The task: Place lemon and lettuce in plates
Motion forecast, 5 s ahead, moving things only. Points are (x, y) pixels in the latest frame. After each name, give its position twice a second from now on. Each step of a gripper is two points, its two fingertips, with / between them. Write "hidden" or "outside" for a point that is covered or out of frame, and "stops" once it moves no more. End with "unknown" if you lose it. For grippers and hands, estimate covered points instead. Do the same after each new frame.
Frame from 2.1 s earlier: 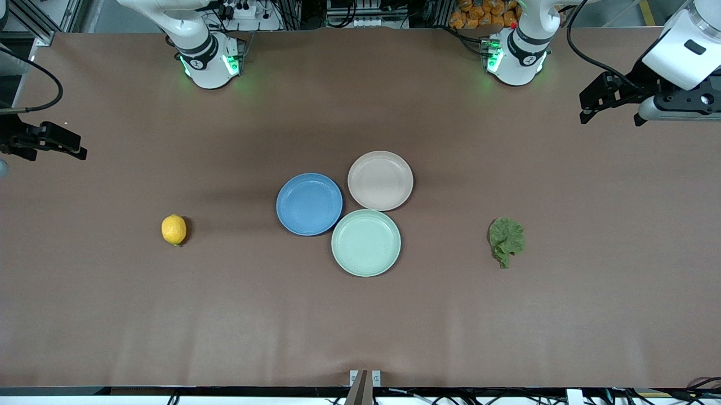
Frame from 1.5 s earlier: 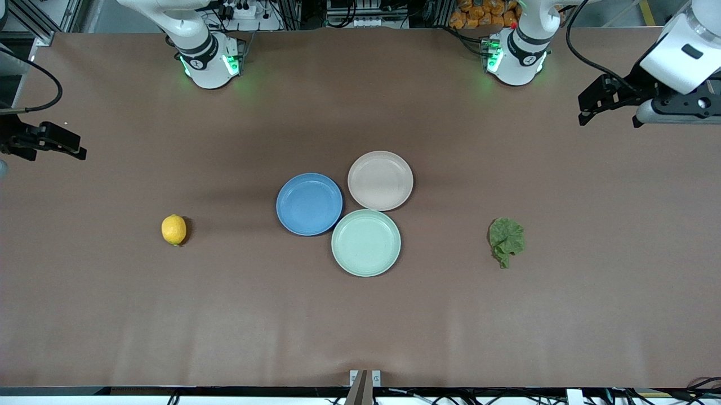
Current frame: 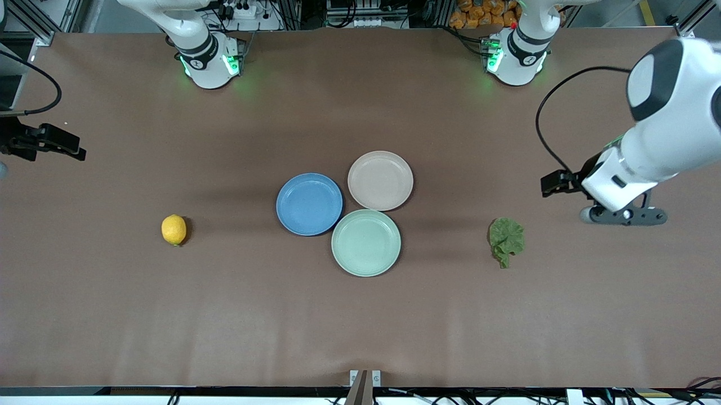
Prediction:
robot's left gripper: (544, 194)/(585, 196) (538, 210)/(577, 211) (521, 229)/(557, 230) (512, 237)/(546, 238) (504, 239)/(536, 241) (495, 239)/(526, 243) (494, 237)/(525, 241) (492, 237)/(522, 241) (491, 237)/(520, 240) (497, 238)/(511, 240) (505, 241)/(506, 241)
robot's right gripper: (39, 157)/(84, 156) (55, 175)/(98, 174) (81, 196)/(120, 195) (107, 204)/(143, 204) (132, 214)/(164, 214) (147, 219)/(177, 219) (154, 225)/(184, 225) (160, 227)/(188, 227) (163, 229)/(191, 228) (165, 231)/(193, 231) (171, 232)/(189, 232)

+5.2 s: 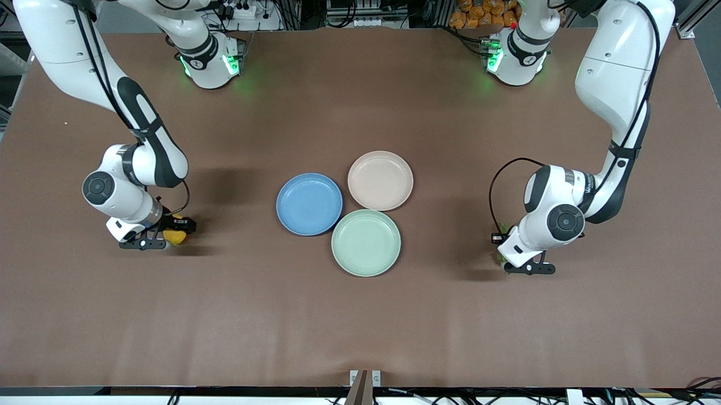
yellow lemon: (173, 230) (172, 230) (180, 232) (215, 230) (250, 220) (276, 211) (293, 208) (303, 208) stops
green lettuce leaf: (509, 244) (504, 242) (489, 230) (459, 208) (421, 182) (399, 169) (392, 168) (386, 173) stops
robot's left gripper: (504, 244)/(505, 244) (498, 241)/(500, 241) (482, 226)/(484, 226) (452, 202)/(453, 202) (413, 172)/(414, 172) (397, 161)/(398, 161) (387, 158)/(388, 158) (387, 161)/(393, 160) (380, 168)/(406, 163) (410, 194)/(440, 187) (441, 208)/(471, 201)
robot's right gripper: (172, 231)/(189, 231) (170, 229)/(187, 229) (173, 230)/(192, 229) (209, 234)/(228, 229) (244, 224)/(262, 219) (269, 212)/(287, 208) (285, 208)/(303, 205) (296, 209)/(313, 206) (299, 209)/(316, 207) (292, 210)/(319, 207) (289, 214)/(317, 211)

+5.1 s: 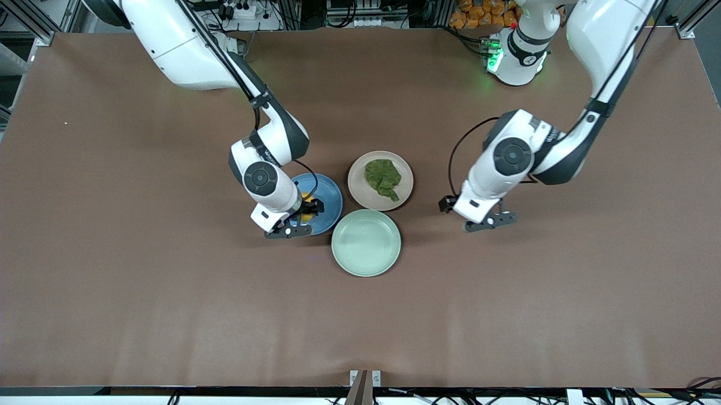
robot's left gripper: (449, 210)/(479, 204) (482, 216)/(513, 210) (492, 213)/(523, 207) (508, 209)/(542, 206) (524, 194)/(559, 192) (544, 190)/(580, 186) (568, 186)/(608, 182) (587, 165)/(632, 162) (590, 146)/(638, 146) (581, 140)/(630, 141) (592, 142)/(640, 141)
robot's right gripper: (287, 216)/(316, 212) (270, 219)/(301, 218) (253, 226)/(285, 226) (231, 233)/(264, 232) (188, 231)/(223, 227) (162, 216)/(199, 212) (125, 205)/(165, 203) (98, 190)/(141, 186) (71, 176)/(116, 173) (53, 171)/(98, 169) (42, 166)/(88, 165)

